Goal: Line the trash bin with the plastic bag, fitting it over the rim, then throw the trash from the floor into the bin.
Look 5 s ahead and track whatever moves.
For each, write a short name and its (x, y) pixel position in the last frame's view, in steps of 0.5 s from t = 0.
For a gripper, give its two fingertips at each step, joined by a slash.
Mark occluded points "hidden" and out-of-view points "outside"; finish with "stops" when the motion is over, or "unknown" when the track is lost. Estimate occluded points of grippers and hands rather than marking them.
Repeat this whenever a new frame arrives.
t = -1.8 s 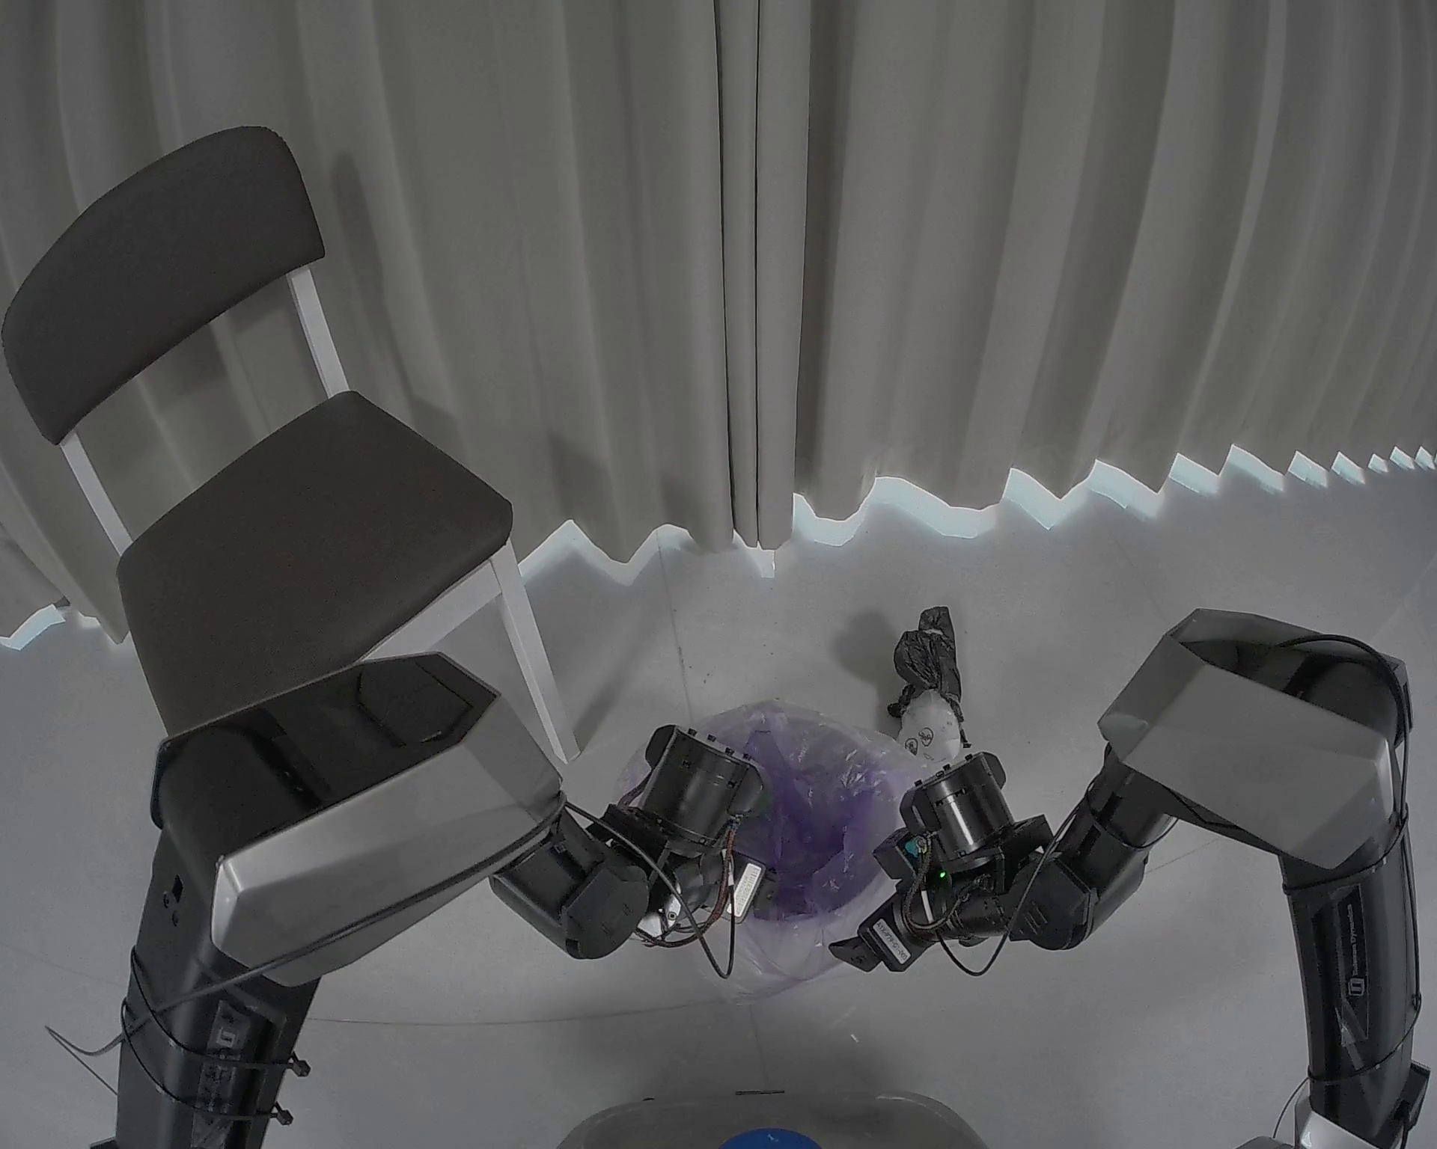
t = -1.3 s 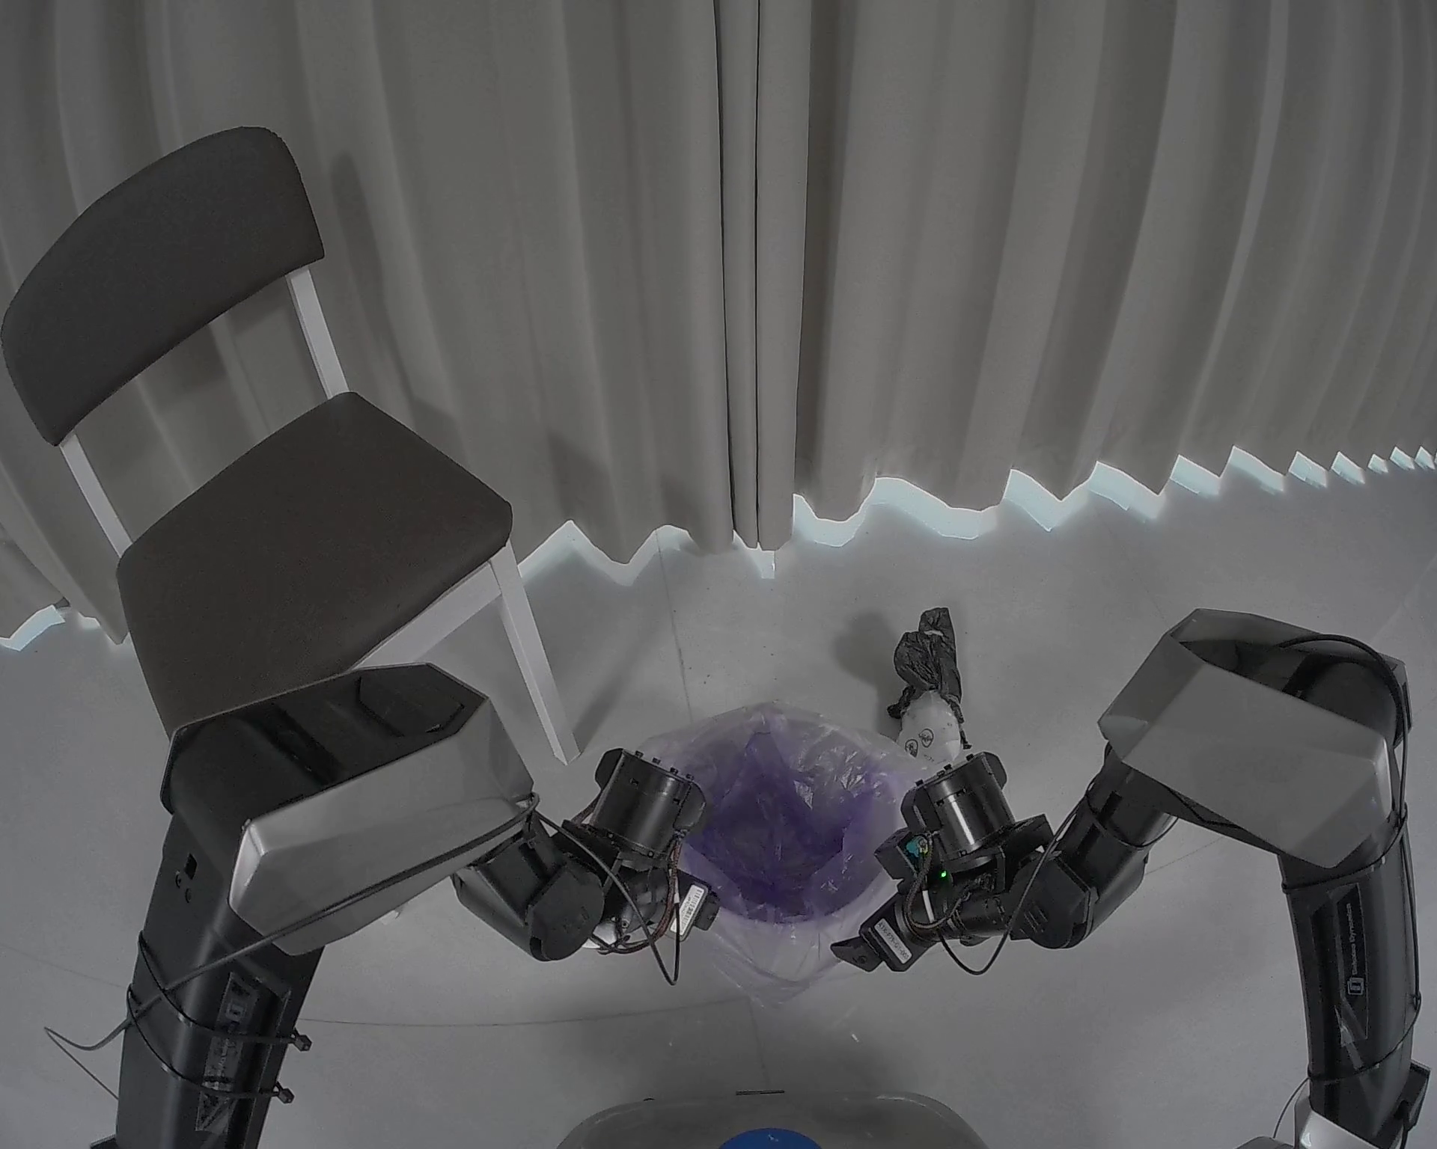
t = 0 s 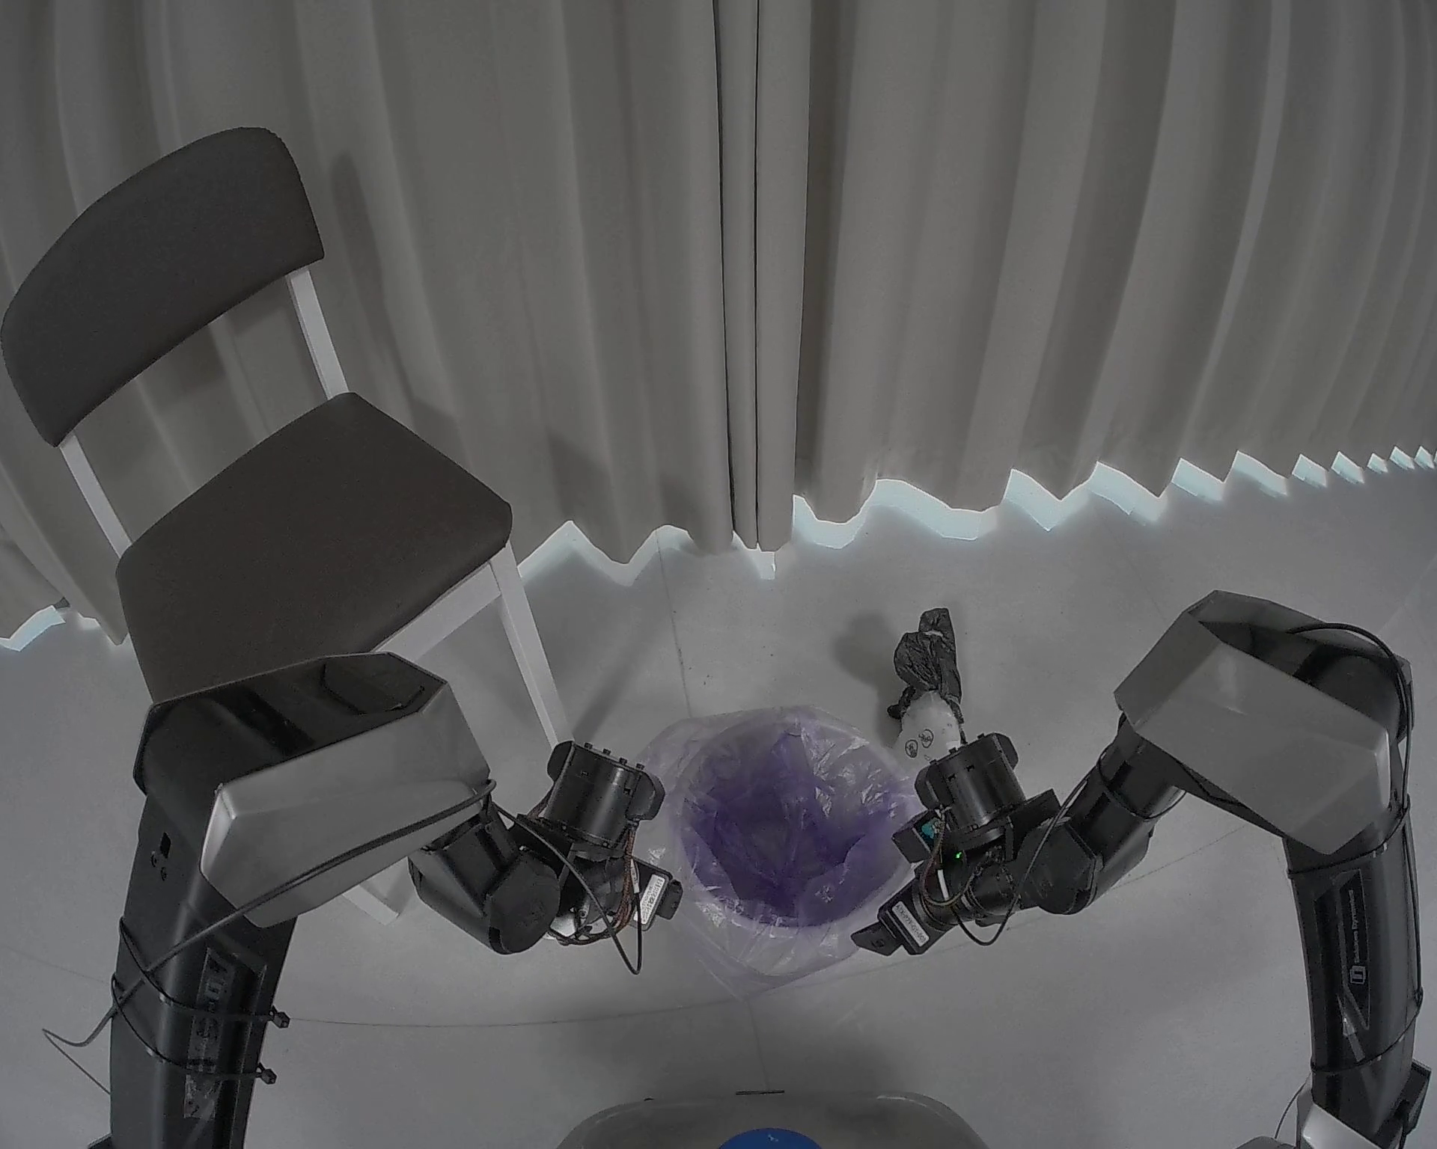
purple plastic bin liner: (786, 837) (783, 813) (781, 793) (780, 779) (779, 768) stops
white round trash bin: (788, 828) (787, 803) (785, 782) (782, 769) (779, 757) stops
robot's left gripper: (577, 844)/(670, 888) (587, 833)/(678, 875) (608, 819)/(700, 858) (602, 815)/(696, 852) (606, 814)/(701, 849) (617, 817)/(709, 852) (625, 809)/(715, 845) (630, 817)/(721, 852) (599, 816)/(699, 843) (568, 763)/(666, 782) (562, 754)/(652, 768)
robot's right gripper: (859, 934)/(933, 873) (870, 889)/(944, 835) (888, 835)/(961, 789) (899, 798)/(969, 760) (902, 785)/(973, 754) (897, 798)/(965, 768) (891, 814)/(958, 785) (908, 798)/(973, 774) (923, 782)/(987, 764) (928, 773)/(992, 761) (931, 769)/(994, 757)

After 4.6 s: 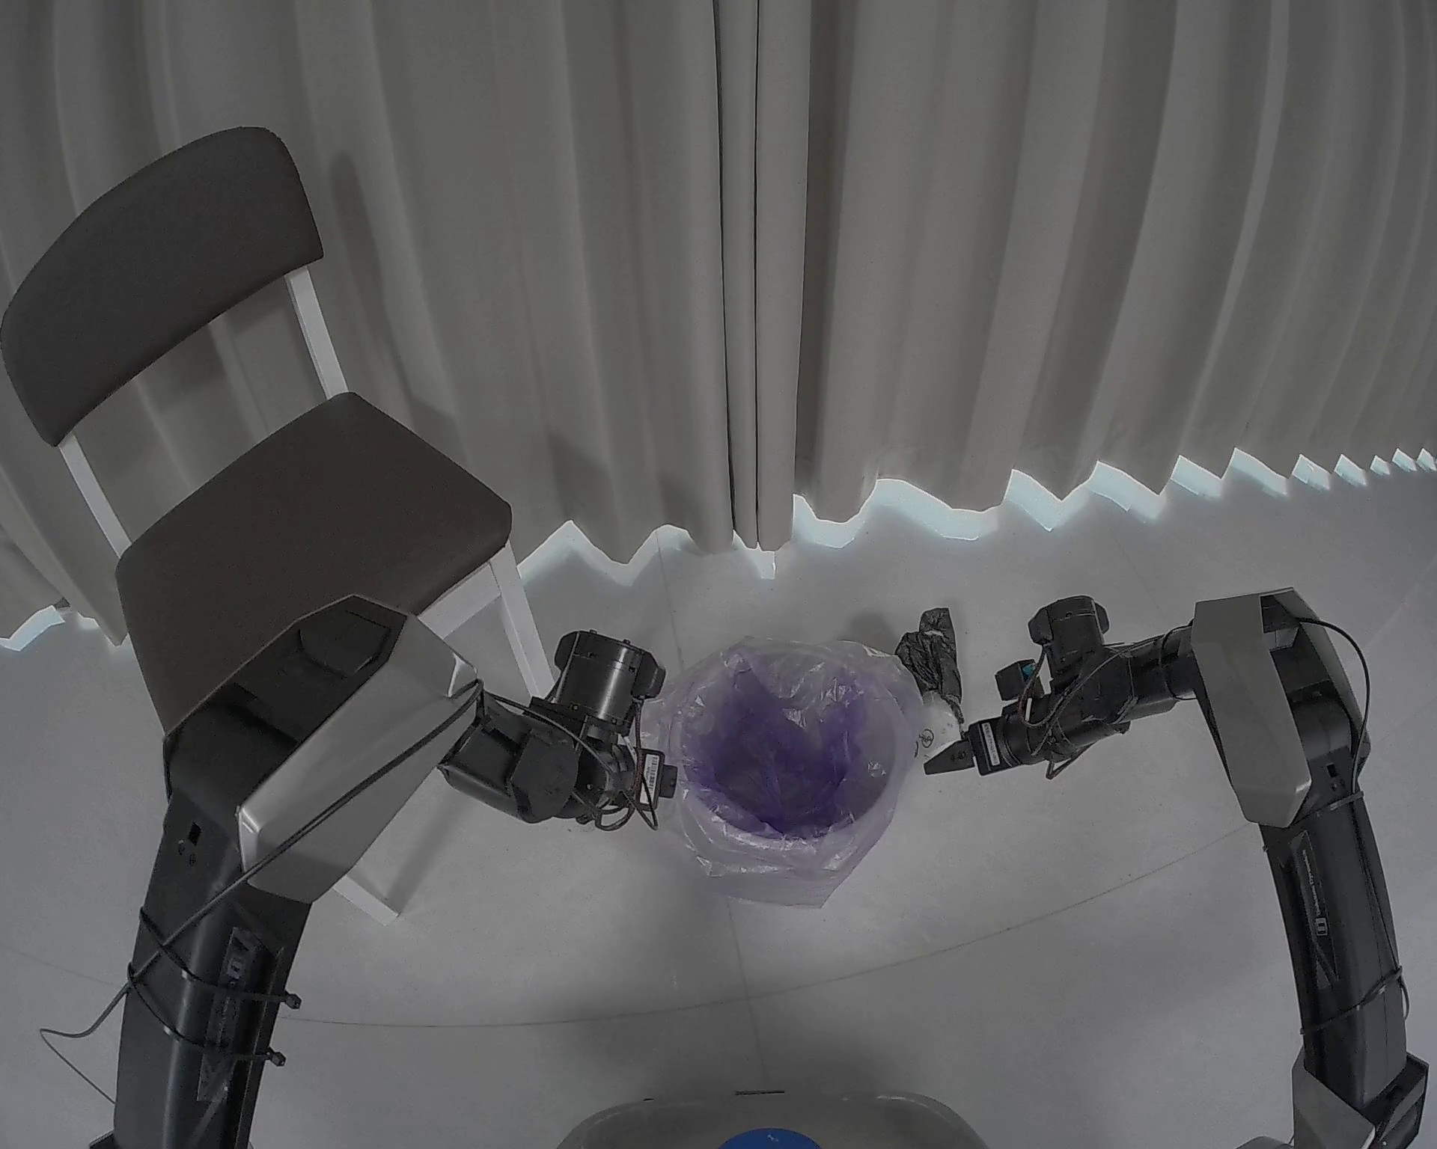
purple plastic bin liner: (784, 765) (784, 768) (784, 766) (782, 767) (778, 771) (777, 772) (777, 772) (777, 772) (777, 772) (780, 820) (778, 847)
white round trash bin: (786, 754) (786, 754) (786, 754) (786, 754) (786, 754) (786, 754) (786, 754) (786, 754) (786, 754) (791, 806) (793, 833)
crumpled black and white plastic trash: (930, 684) (930, 684) (930, 684) (930, 684) (930, 684) (930, 684) (930, 684) (930, 684) (930, 684) (937, 724) (942, 745)
robot's left gripper: (563, 758)/(659, 776) (562, 756)/(651, 770) (555, 800)/(644, 809) (533, 751)/(628, 756) (526, 726)/(627, 730) (537, 722)/(638, 727) (554, 708)/(662, 718) (577, 680)/(693, 689) (563, 713)/(690, 743) (560, 712)/(690, 754) (407, 596)/(536, 619)
robot's right gripper: (929, 772)/(993, 759) (931, 769)/(994, 757) (935, 756)/(997, 750) (931, 702)/(993, 704) (902, 776)/(965, 781) (913, 766)/(978, 767) (998, 641)/(1061, 646) (1023, 666)/(1093, 664) (1032, 669)/(1107, 660) stops

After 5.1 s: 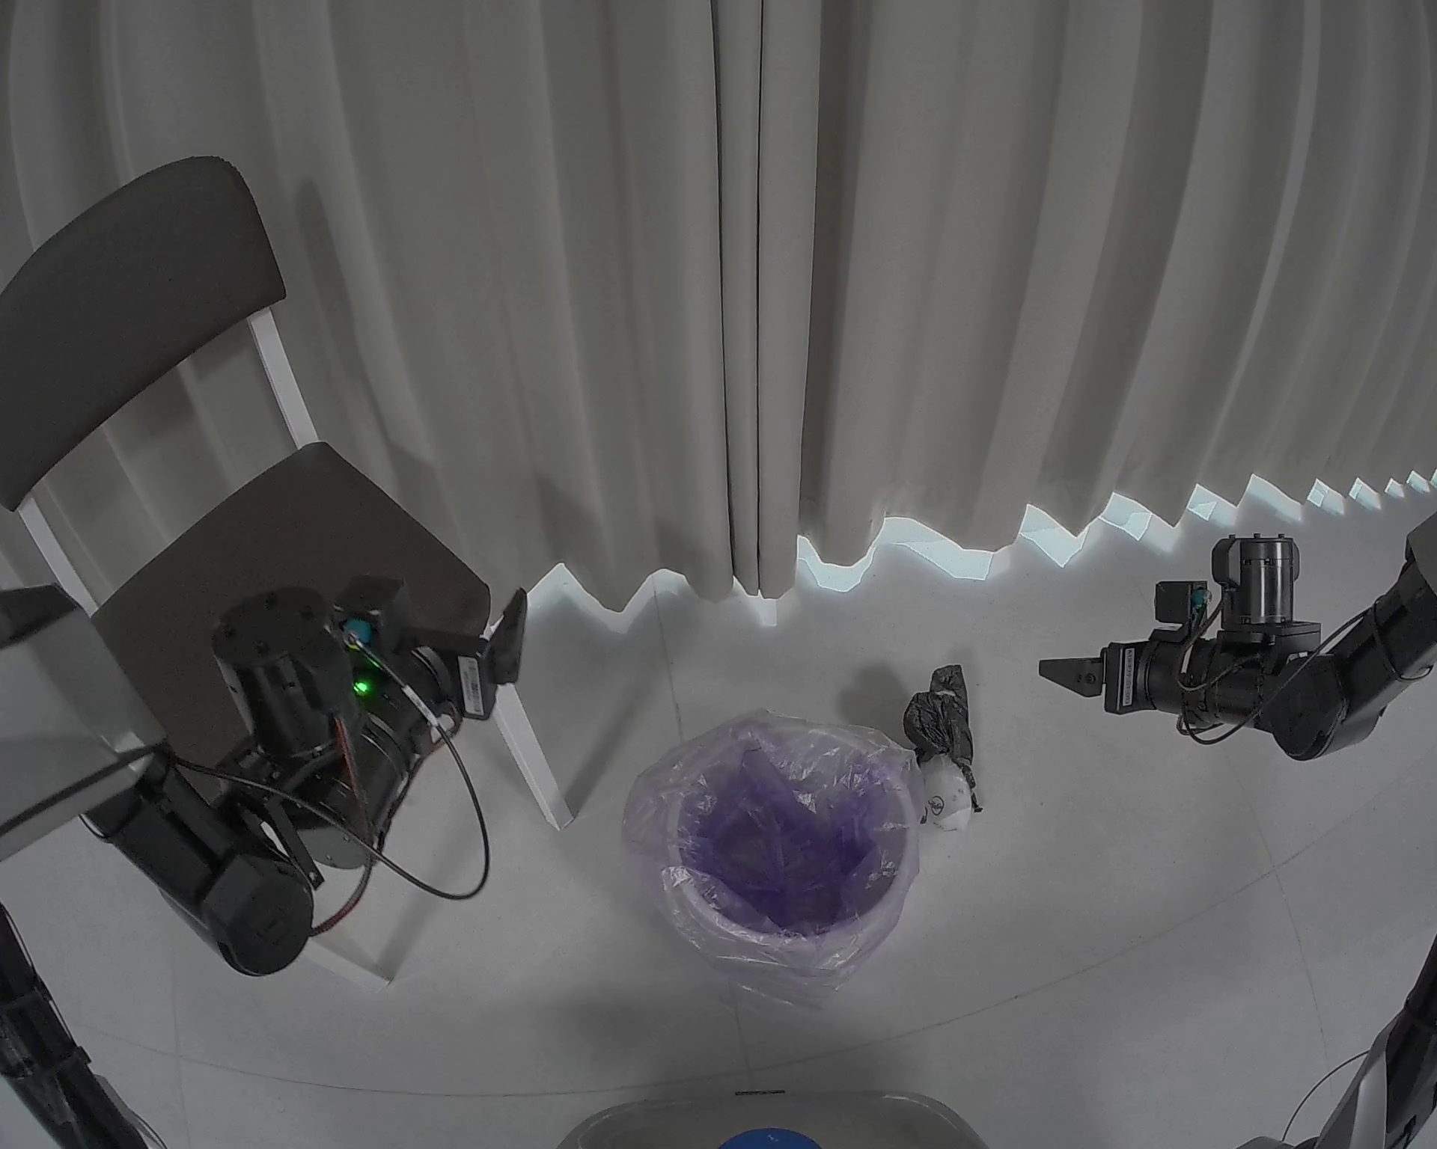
purple plastic bin liner: (777, 850) (777, 850) (777, 872) (778, 896) (779, 902) (779, 902) (780, 916) (782, 938) (784, 951) stops
white round trash bin: (793, 837) (793, 837) (793, 860) (793, 885) (793, 891) (793, 891) (794, 906) (796, 932) (797, 947) stops
crumpled black and white plastic trash: (943, 747) (943, 747) (946, 763) (949, 782) (950, 788) (950, 788) (951, 799) (953, 817) stops
robot's left gripper: (377, 571)/(505, 590) (352, 506)/(485, 529) (362, 525)/(490, 556) (361, 526)/(489, 557) (366, 539)/(493, 571) (382, 550)/(510, 584) (396, 563)/(525, 600) (395, 559)/(524, 596) (400, 565)/(530, 603) (408, 575)/(536, 615) (418, 586)/(546, 627)
robot's right gripper: (1044, 671)/(1118, 664) (1045, 677)/(1118, 671) (1046, 681)/(1118, 675) (1040, 684)/(1111, 680) (1009, 706)/(1077, 711) (970, 707)/(1037, 717) (968, 720)/(1035, 730) (968, 732)/(1037, 737) (953, 732)/(1024, 731) (934, 742)/(1005, 741) (933, 805)/(1005, 801)

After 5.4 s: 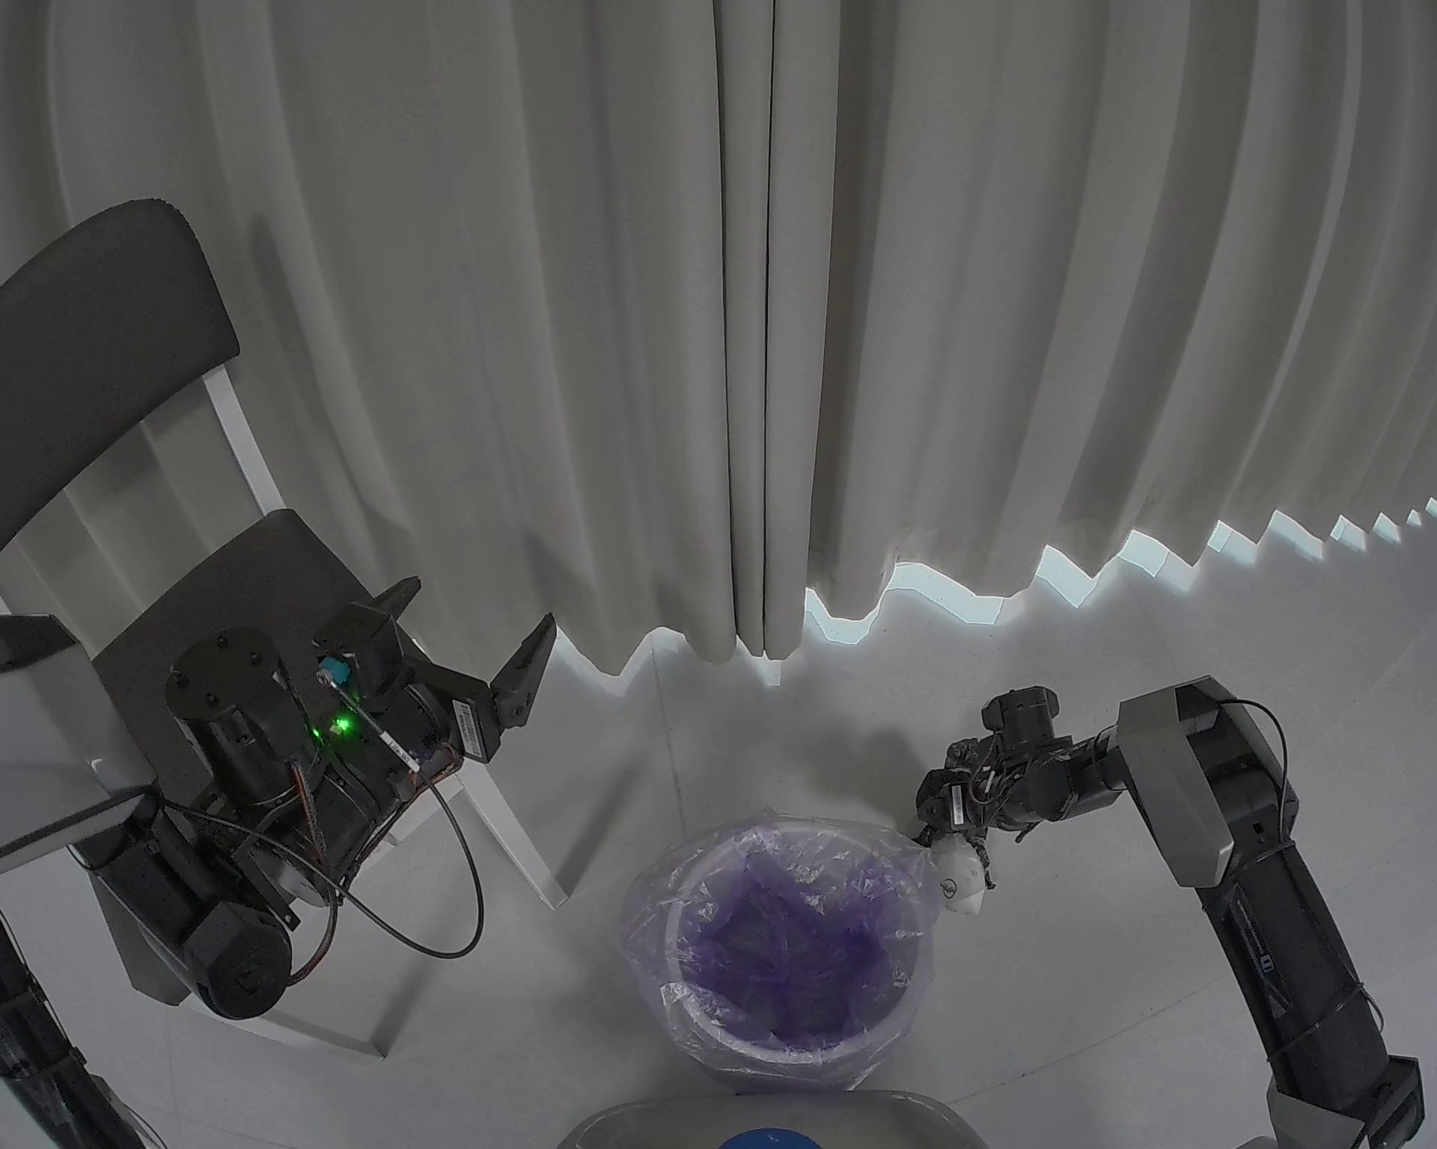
crumpled black and white plastic trash: (954, 828) (954, 828) (954, 828) (954, 828) (954, 828) (954, 828) (955, 806) (957, 750) (958, 693) (954, 636) (924, 590)
robot's left gripper: (422, 590)/(551, 632) (425, 592)/(553, 634) (428, 592)/(556, 635) (429, 595)/(557, 637) (440, 606)/(568, 651) (446, 611)/(574, 657) (452, 614)/(580, 662) (452, 615)/(580, 663) (452, 617)/(580, 664) (455, 612)/(585, 660) (461, 611)/(592, 662)
robot's right gripper: (927, 821)/(999, 814) (932, 851)/(1004, 843) (968, 850)/(971, 850) (959, 764)/(963, 764) (924, 762)/(996, 758) (931, 833)/(1002, 827) (947, 852)/(986, 848) (963, 821)/(967, 820) (976, 712)/(980, 712) (976, 648)/(981, 648) (952, 614)/(957, 613)

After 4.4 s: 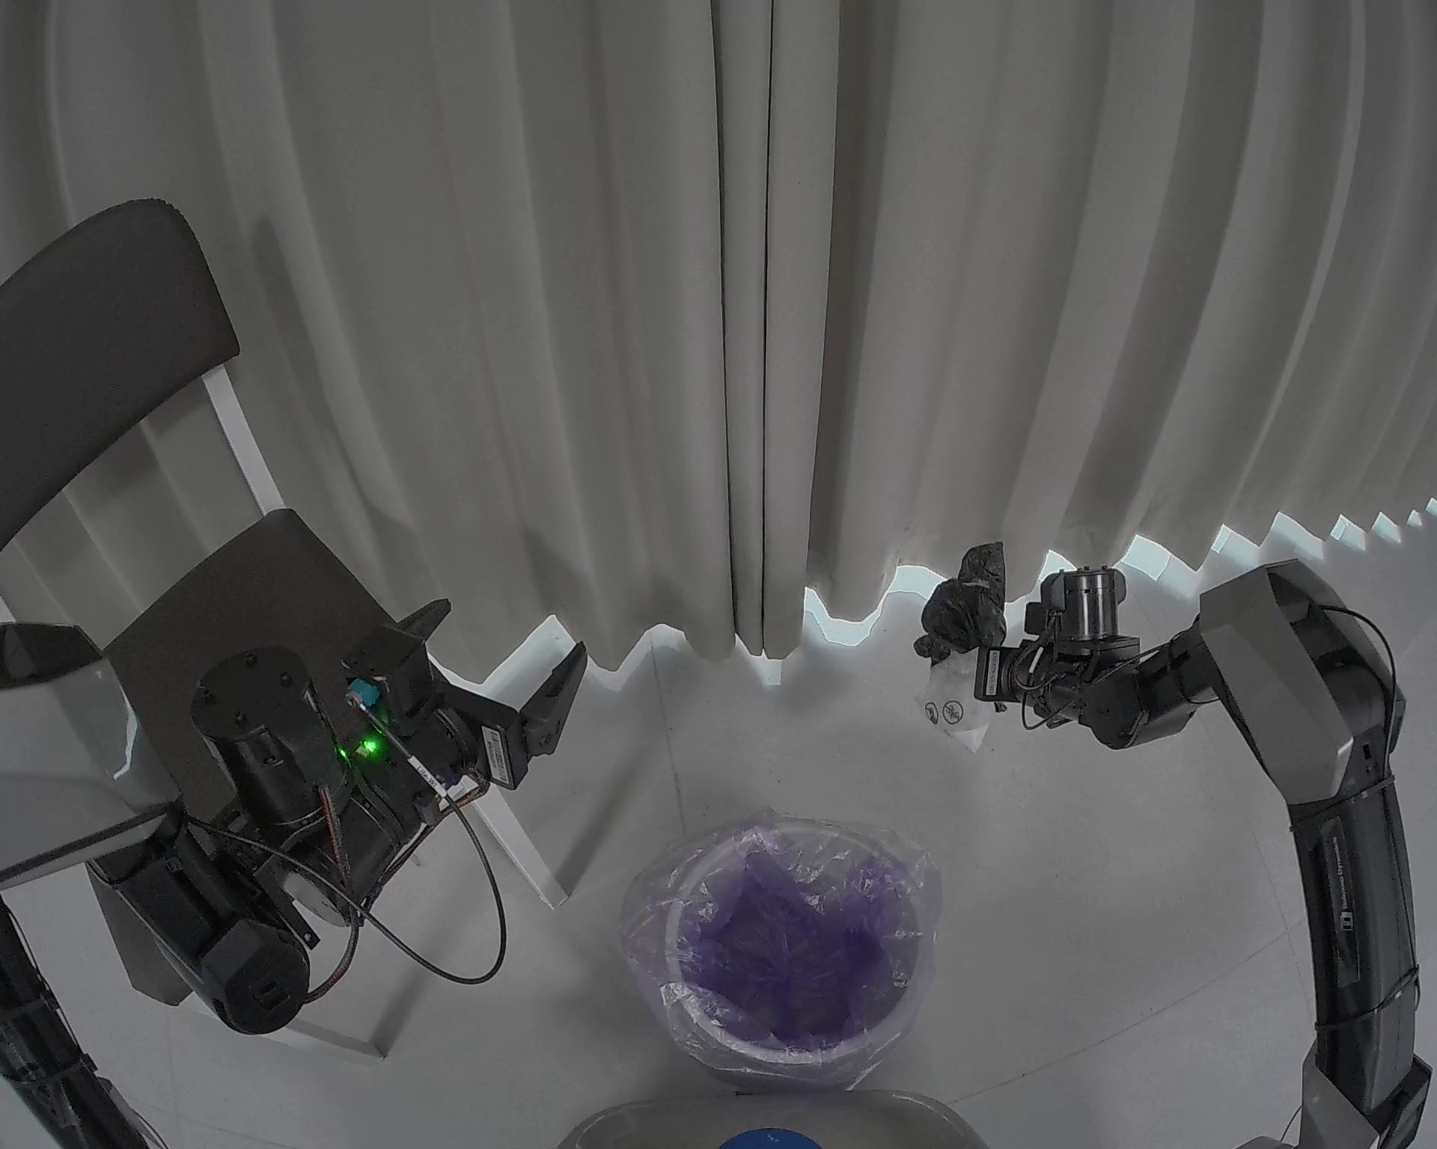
purple plastic bin liner: (784, 951) (784, 951) (784, 951) (779, 880) (778, 847) (777, 828) stops
white round trash bin: (797, 947) (797, 947) (797, 947) (795, 866) (793, 834) (793, 815) stops
crumpled black and white plastic trash: (961, 646) (925, 592) (921, 581) (903, 595) (834, 672) (789, 735) (781, 779) (770, 785) (757, 830) stops
robot's left gripper: (453, 612)/(582, 659) (461, 611)/(592, 661) (467, 618)/(599, 673) (464, 616)/(596, 670) (460, 613)/(592, 667) (462, 614)/(594, 668) (463, 615)/(595, 669) (465, 619)/(597, 673) (466, 620)/(597, 674) (468, 623)/(600, 678) (421, 554)/(556, 582)
robot's right gripper: (980, 663)/(984, 664) (951, 616)/(955, 616) (948, 609)/(953, 609) (927, 627)/(932, 626) (848, 697)/(854, 696) (814, 762)/(819, 761) (808, 802)/(812, 800) (799, 803)/(804, 801) (762, 813)/(843, 786) (810, 770)/(890, 750) (916, 670)/(1000, 658)

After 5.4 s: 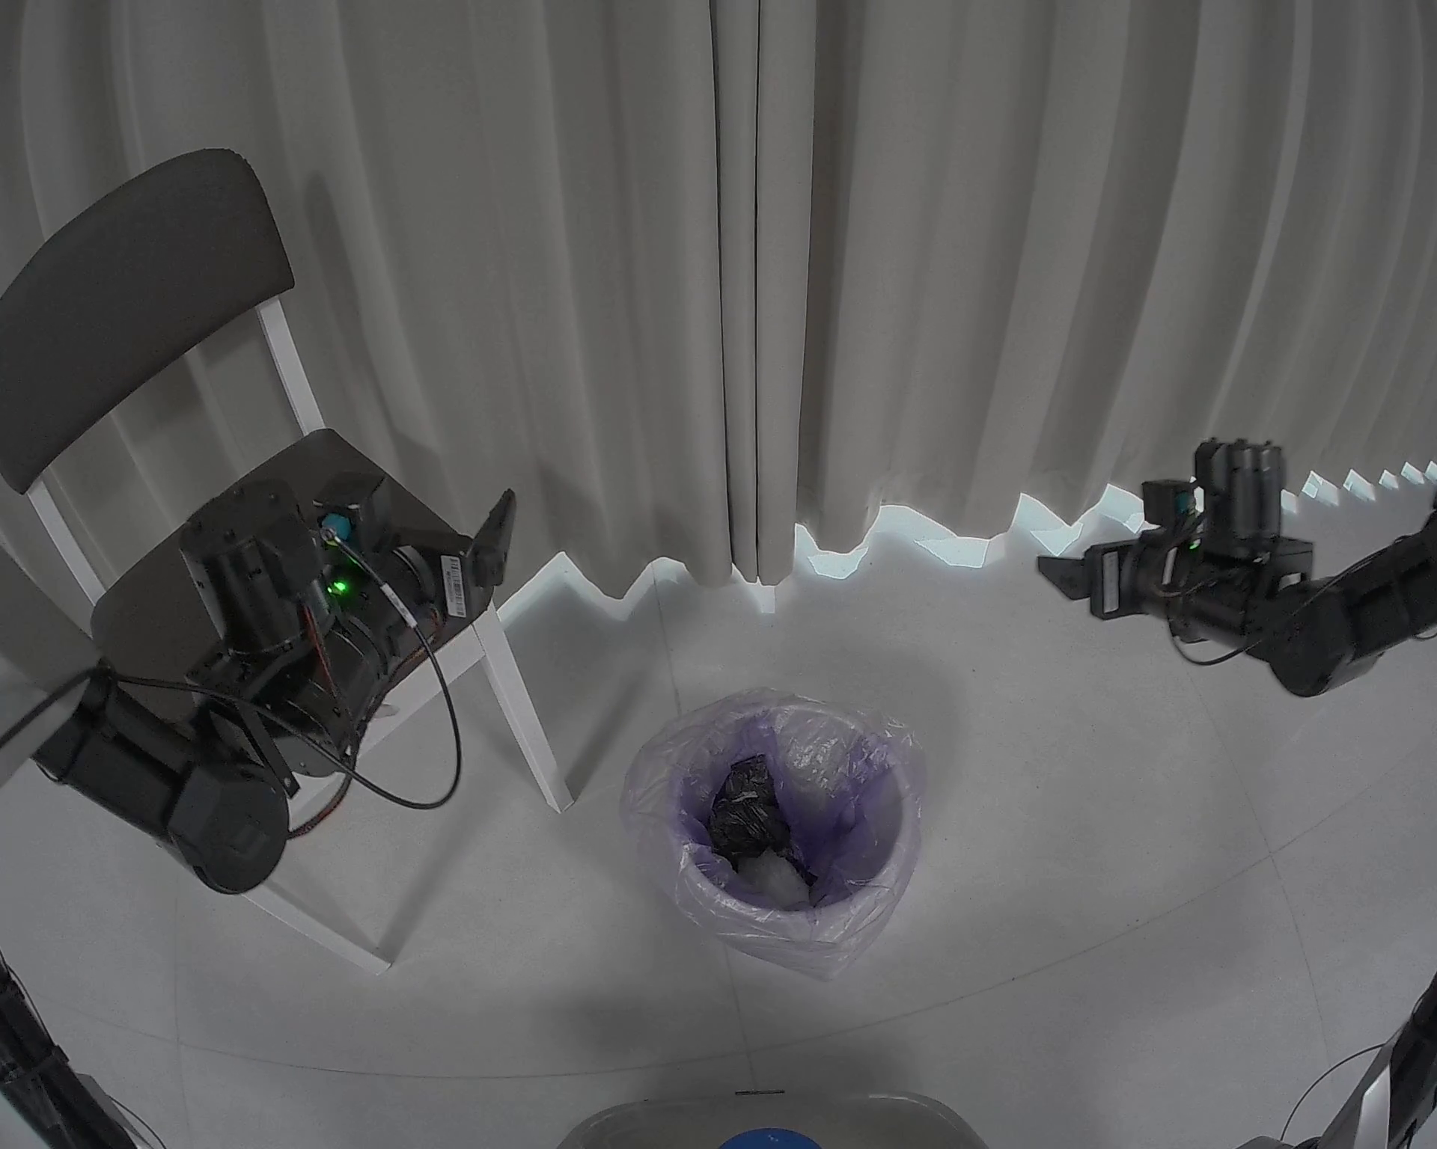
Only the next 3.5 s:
robot's left gripper: (367, 486)/(496, 504) (196, 425)/(324, 433) outside/(2, 522) outside outside (34, 935)/(128, 976) (76, 965)/(178, 1017) (77, 965)/(180, 1018)
robot's right gripper: (1062, 553)/(1153, 541) (1301, 405)/(1386, 414) outside outside outside outside (1371, 949)/(1436, 899) (1355, 970)/(1424, 904)

